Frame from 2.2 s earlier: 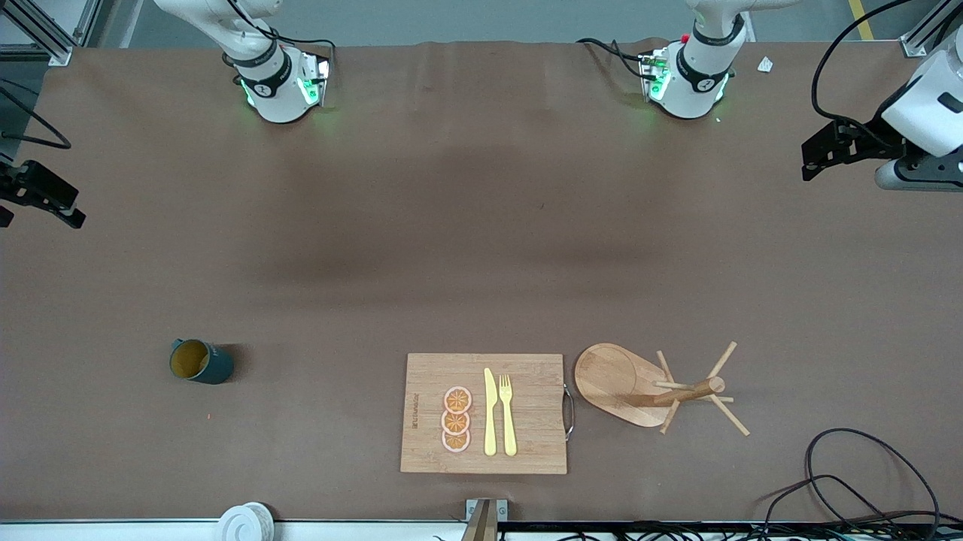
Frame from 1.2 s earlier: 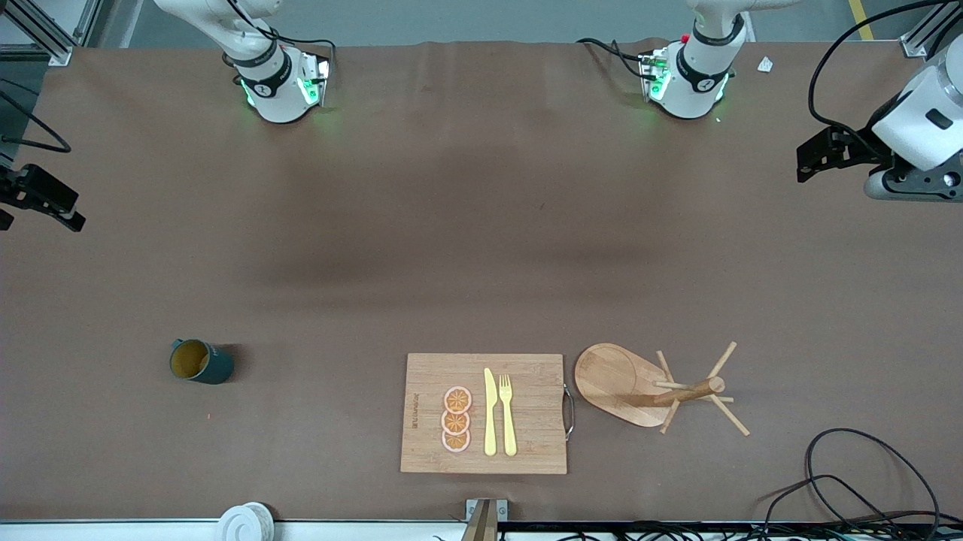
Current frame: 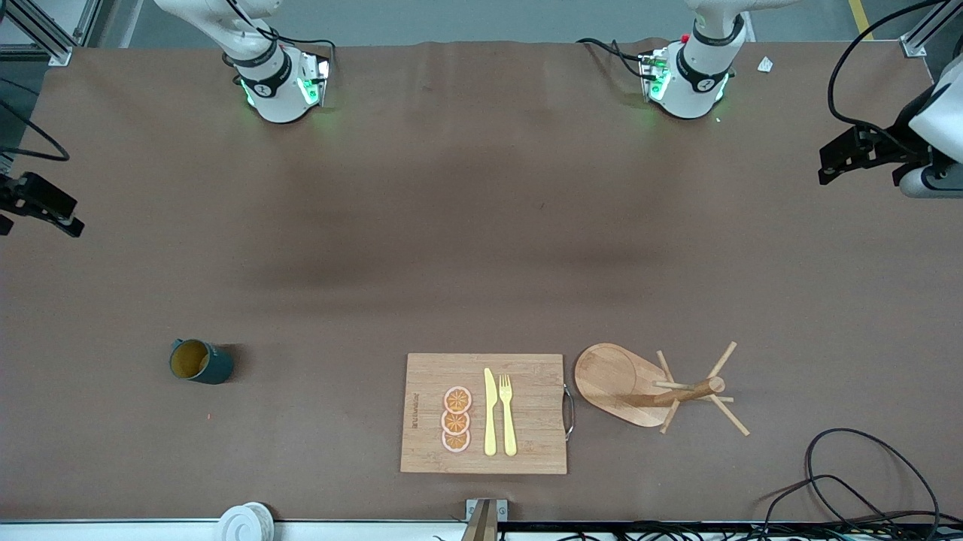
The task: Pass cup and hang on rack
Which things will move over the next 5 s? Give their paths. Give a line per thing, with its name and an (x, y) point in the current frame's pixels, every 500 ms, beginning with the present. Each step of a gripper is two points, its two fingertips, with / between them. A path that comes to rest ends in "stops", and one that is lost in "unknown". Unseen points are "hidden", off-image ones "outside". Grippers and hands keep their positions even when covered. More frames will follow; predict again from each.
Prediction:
dark teal cup: (200, 361) (200, 361) (200, 361) (200, 361) (200, 361) (201, 364) (207, 378) (314, 354) (468, 299) (542, 273) (543, 270)
robot's left gripper: (823, 179)/(891, 181) (827, 187)/(893, 187) (829, 186)/(896, 187) (835, 193)/(900, 193) (824, 210)/(887, 210) (826, 210)/(890, 210) (827, 209)/(891, 210) (821, 209)/(884, 210) (827, 207)/(891, 208) (825, 207)/(888, 208) (810, 205)/(871, 209)
robot's right gripper: (12, 230)/(78, 231) (80, 273)/(136, 273) (114, 306)/(164, 307) (158, 341)/(204, 341) (187, 354)/(229, 354) (205, 355)/(217, 353) (213, 367)/(215, 367) (323, 338)/(325, 337) (489, 280)/(491, 280) (550, 260)/(557, 257) (493, 294)/(535, 288)

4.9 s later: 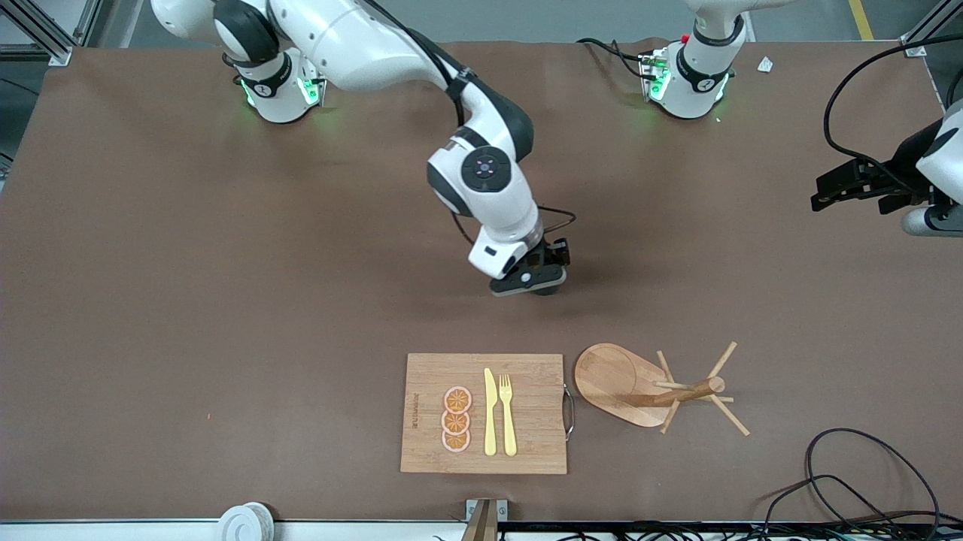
robot's left gripper: (815, 205)/(877, 208) (752, 223)/(812, 228) (617, 245)/(674, 244) (520, 255)/(570, 245) (481, 260)/(520, 241) (468, 254)/(503, 234) (495, 259)/(524, 235) (501, 261)/(527, 239) (516, 263)/(537, 242) (525, 259)/(532, 251) (524, 270)/(530, 263)
robot's right gripper: (521, 281)/(554, 274) (314, 343)/(365, 348) (138, 352)/(188, 361) (72, 274)/(129, 278) (52, 239)/(113, 242) (41, 246)/(103, 250) (47, 250)/(108, 254) (42, 249)/(104, 253) (48, 245)/(112, 248) (33, 244)/(99, 247) (33, 244)/(98, 247)

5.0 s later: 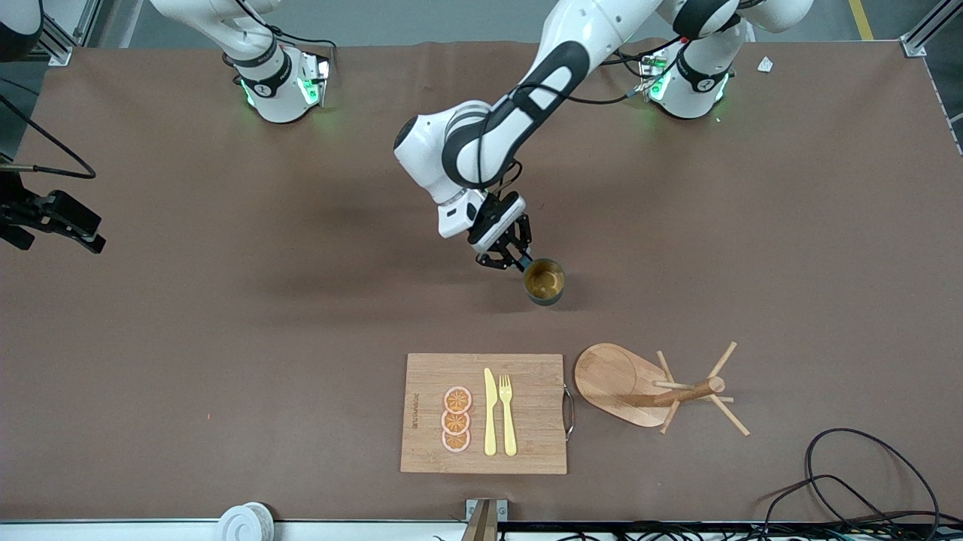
dark teal cup: (543, 281) (571, 294) (597, 307) (620, 321) (634, 346) (642, 373) (639, 384) (623, 383) (619, 384) (639, 397) (653, 402)
robot's left gripper: (524, 270)/(531, 263) (541, 273)/(548, 265) (581, 287)/(588, 278) (624, 309)/(627, 298) (636, 334)/(636, 321) (659, 372)/(656, 359) (657, 387)/(654, 374) (632, 374)/(630, 361) (635, 379)/(632, 366) (643, 387)/(640, 374) (674, 399)/(670, 386)

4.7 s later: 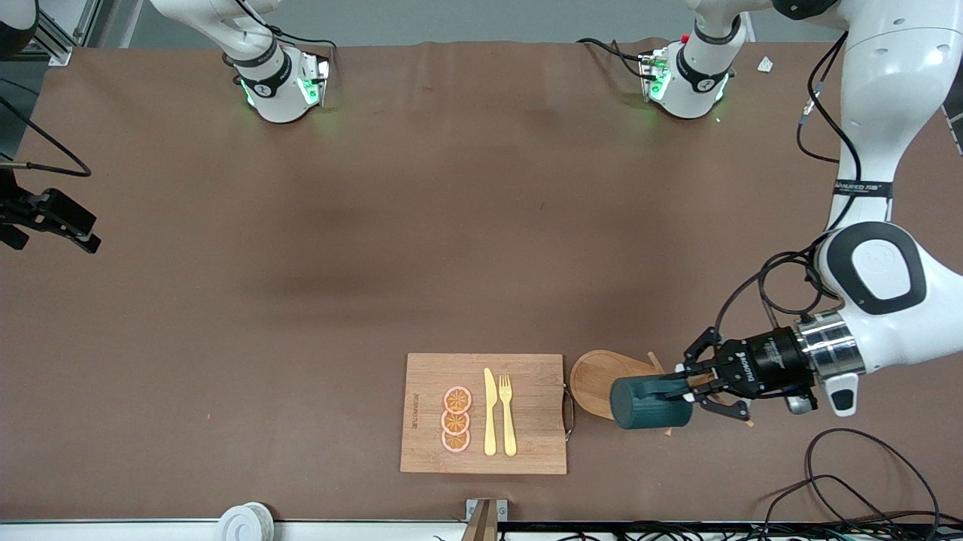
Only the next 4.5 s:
robot's left gripper: (668, 397)/(664, 384) (671, 398)/(667, 385) (674, 399)/(670, 386) (682, 403)/(676, 384) (708, 416)/(688, 358) (721, 344)/(718, 290) (763, 299)/(787, 262) (815, 250)/(870, 229) (836, 177)/(901, 169) (811, 151)/(875, 149)

